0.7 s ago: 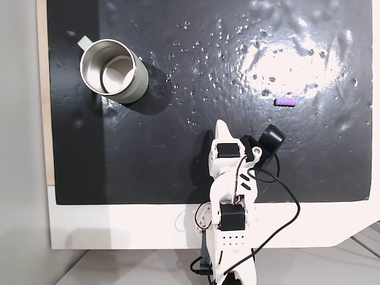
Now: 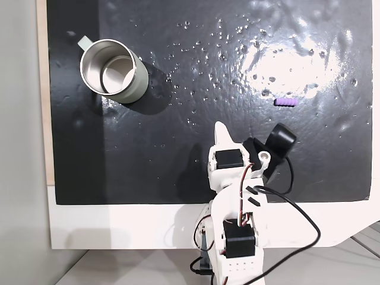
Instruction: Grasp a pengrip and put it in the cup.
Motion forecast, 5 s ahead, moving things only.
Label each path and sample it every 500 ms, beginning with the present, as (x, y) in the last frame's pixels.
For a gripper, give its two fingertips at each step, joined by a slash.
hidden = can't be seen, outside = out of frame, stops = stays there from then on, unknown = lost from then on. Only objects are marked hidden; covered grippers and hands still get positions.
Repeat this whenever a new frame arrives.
purple pengrip: (286, 102) (286, 102) (286, 102) (286, 102) (286, 102) (286, 102) (291, 110) (307, 97) (242, 94) hidden hidden
gripper: (224, 125)/(224, 125) (264, 116)/(264, 116) (302, 100)/(302, 99) (298, 108)/(297, 74) (291, 111)/(290, 85) (287, 115)/(287, 98) (293, 113)/(293, 112) (310, 98)/(310, 97) (230, 88)/(230, 87) (149, 76)/(149, 75) (103, 72)/(102, 71)

